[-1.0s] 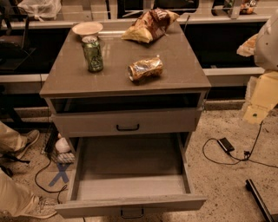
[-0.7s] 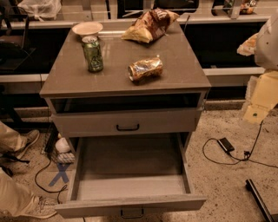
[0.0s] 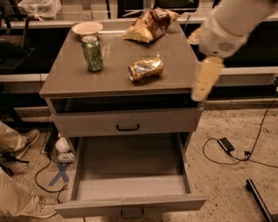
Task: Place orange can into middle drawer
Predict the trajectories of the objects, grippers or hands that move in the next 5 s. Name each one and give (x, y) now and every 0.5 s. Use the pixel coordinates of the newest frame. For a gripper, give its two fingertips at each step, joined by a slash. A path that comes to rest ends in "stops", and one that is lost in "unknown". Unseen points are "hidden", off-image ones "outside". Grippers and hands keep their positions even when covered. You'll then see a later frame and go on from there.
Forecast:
orange can: (146, 69) (146, 69) (146, 69) (147, 71) (151, 75) (172, 76) (175, 84) (170, 96) (156, 120) (142, 135) (136, 143)
robot gripper: (197, 99)/(189, 40) (174, 94)/(165, 44) (152, 89)/(141, 47) (148, 90)/(140, 59) (152, 89)/(149, 68) (171, 91)/(167, 69) (173, 100)/(170, 76) (167, 111)/(165, 86) (152, 134)/(152, 111) (137, 147)/(140, 126) (131, 155)/(135, 135)

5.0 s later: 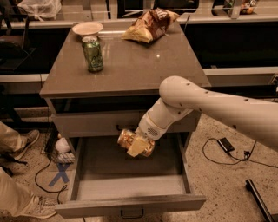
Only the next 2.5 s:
orange can: (136, 143) (135, 155) (128, 161) (120, 163) (111, 166) (97, 184)
robot gripper: (131, 155)/(135, 135) (127, 165)/(133, 148) (121, 169)/(126, 154) (112, 171)/(118, 157) (103, 173)/(109, 159) (95, 177)/(105, 157)

